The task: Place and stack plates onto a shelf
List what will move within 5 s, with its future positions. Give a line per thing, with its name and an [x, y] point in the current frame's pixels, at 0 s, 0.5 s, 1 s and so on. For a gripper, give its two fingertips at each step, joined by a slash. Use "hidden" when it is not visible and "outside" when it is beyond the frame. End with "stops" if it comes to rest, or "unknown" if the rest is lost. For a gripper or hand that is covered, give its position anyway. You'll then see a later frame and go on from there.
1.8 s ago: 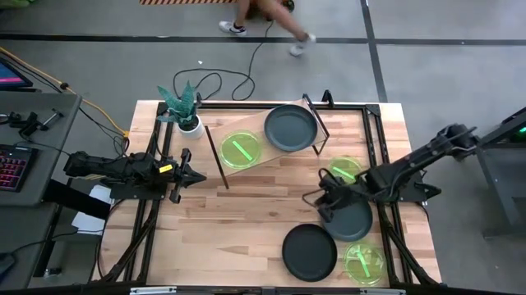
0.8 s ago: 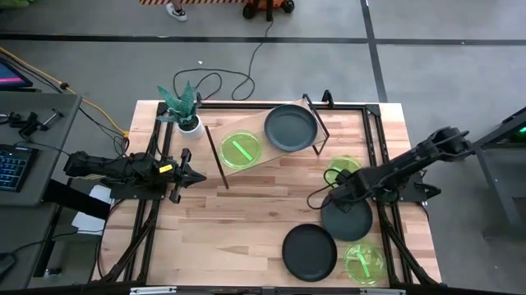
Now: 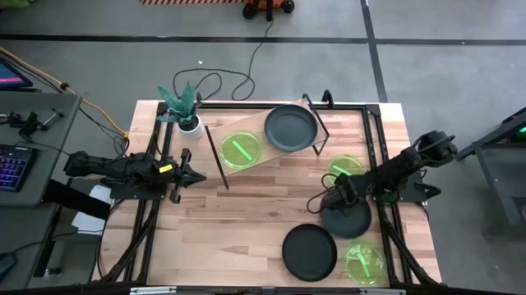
blue-gray plate: [346, 216] [335, 210] [325, 204] [321, 202] [321, 202] [321, 202] [317, 202] [307, 195] [297, 174] [295, 120] [289, 114]
black plate: [309, 252] [309, 253] [308, 254] [308, 255] [308, 255] [308, 255] [308, 256] [307, 260] [307, 264] stops
robot's right gripper: [356, 195]/[358, 194] [349, 189]/[349, 189] [341, 186]/[341, 186] [336, 184]/[336, 184] [336, 194]/[344, 191] [342, 200]/[349, 199] [335, 202]/[340, 202] [329, 197]/[329, 197] [319, 159]/[319, 159] [320, 116]/[320, 116] [310, 108]/[310, 108]

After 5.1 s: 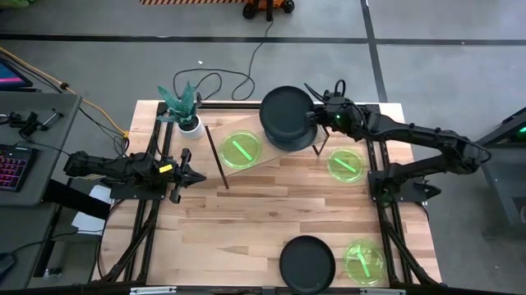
blue-gray plate: [288, 113] [289, 118] [290, 125] stops
translucent green plate: [345, 165] [345, 165] [345, 165] [345, 165] [345, 165] [345, 165] [345, 165] [345, 165] [345, 165] [340, 170] [335, 175]
robot's right gripper: [310, 107]/[310, 107] [310, 112]/[310, 112] [312, 114]/[314, 114] [316, 112]/[324, 109] [299, 143]/[303, 137] [303, 190]/[304, 188] [326, 185]/[330, 182] [330, 178]/[338, 174] [332, 179]/[339, 175] [333, 177]/[338, 174] [332, 179]/[332, 179]

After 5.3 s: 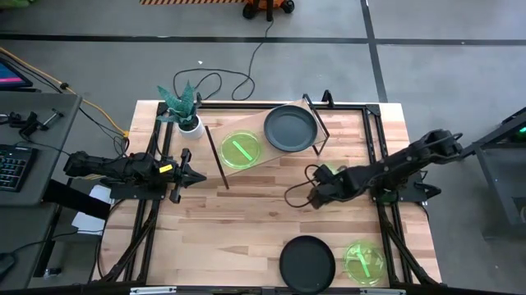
translucent green plate: [332, 179] [321, 185] [316, 188] [316, 188] [314, 189] [307, 186] [283, 167] [259, 147] [248, 143] [242, 146] [240, 149]
robot's right gripper: [320, 186]/[320, 186] [303, 190]/[303, 190] [330, 186]/[333, 185] [327, 184]/[335, 183] [331, 181]/[331, 181] [323, 182]/[323, 182] [310, 168]/[310, 168] [279, 130]/[279, 130] [255, 123]/[255, 123] [253, 127]/[253, 127] [251, 130]/[255, 125]

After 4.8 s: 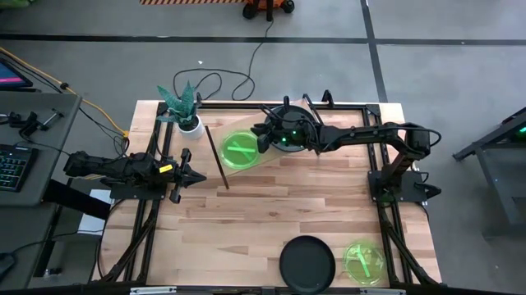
robot's left gripper: [206, 179]/[206, 179] [206, 179]/[206, 179] [206, 179]/[206, 179] [206, 179]/[206, 179] [206, 179]/[206, 179] [206, 179]/[206, 179] [206, 175]/[206, 175] [204, 170]/[204, 170] [202, 164]/[201, 170] [204, 163]/[202, 171] [203, 167]/[201, 175]
robot's right gripper: [251, 129]/[254, 127] [258, 134]/[263, 127] [292, 169]/[297, 160] [301, 170]/[304, 163] [300, 161]/[302, 154] stops

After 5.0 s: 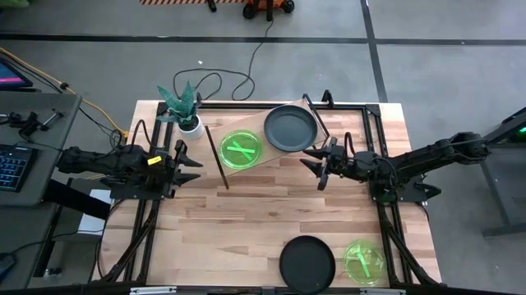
black plate: [307, 264] [307, 264] [307, 264] [307, 264] [307, 264] [307, 264] [306, 266] [305, 269] [305, 269] [306, 267] [301, 255]
robot's right gripper: [300, 159]/[303, 152] [300, 161]/[302, 154] [300, 161]/[302, 154] [300, 161]/[302, 154] [300, 191]/[301, 184] [315, 226]/[319, 221] [314, 240]/[318, 235] [310, 241]/[313, 236] [312, 243]/[315, 238] [314, 248]/[318, 243] [311, 245]/[311, 244]

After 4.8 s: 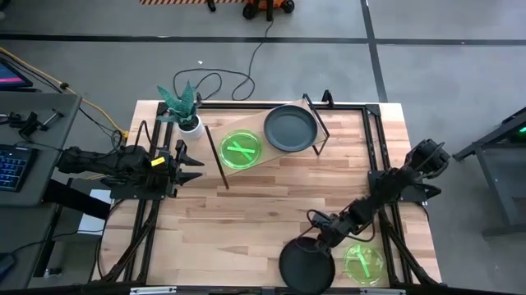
black plate: [307, 265] [291, 240] [278, 189] [280, 126] [289, 120] [289, 121] [288, 126] stops
robot's right gripper: [316, 246]/[317, 244] [297, 237]/[297, 237] [285, 169]/[285, 169] [313, 100]/[313, 100] [310, 107]/[310, 107] [312, 108]/[312, 108] [309, 111]/[312, 110] [318, 123]/[325, 119] [338, 193]/[343, 187] [352, 252]/[358, 250] [359, 256]/[360, 256]

